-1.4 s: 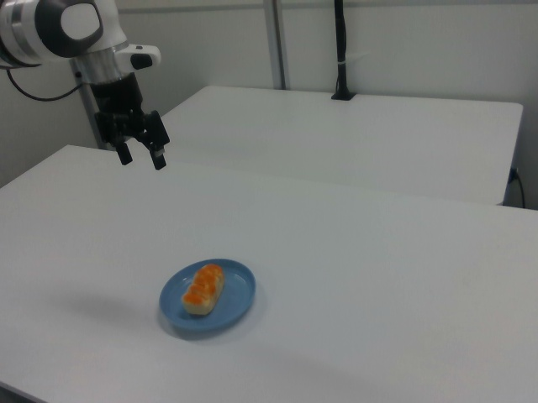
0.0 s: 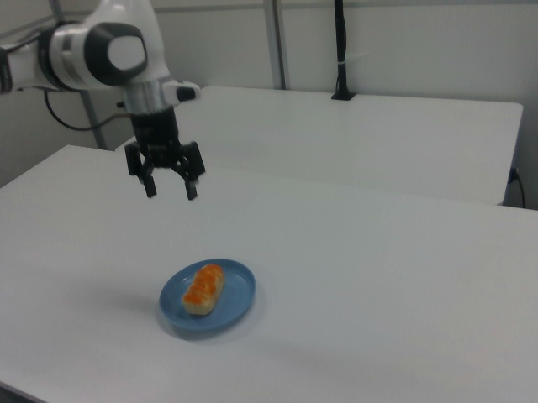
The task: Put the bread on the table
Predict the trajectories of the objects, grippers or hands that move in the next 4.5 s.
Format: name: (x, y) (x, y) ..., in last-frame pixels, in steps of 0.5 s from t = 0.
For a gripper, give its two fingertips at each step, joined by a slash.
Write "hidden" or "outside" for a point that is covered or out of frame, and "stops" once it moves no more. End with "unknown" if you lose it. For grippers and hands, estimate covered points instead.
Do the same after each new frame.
orange-topped bread loaf: (203, 290) (203, 290) (203, 290) (208, 266) (215, 238) (230, 235) (245, 232) (255, 230) stops
gripper: (192, 198)/(154, 197) (231, 260)/(193, 259) (225, 285)/(187, 284) (216, 297)/(195, 296) (220, 245)/(208, 245) (249, 215)/(237, 214) (260, 237)/(241, 235) (259, 198)/(229, 195) (210, 152)/(178, 150) (183, 161)/(150, 158)

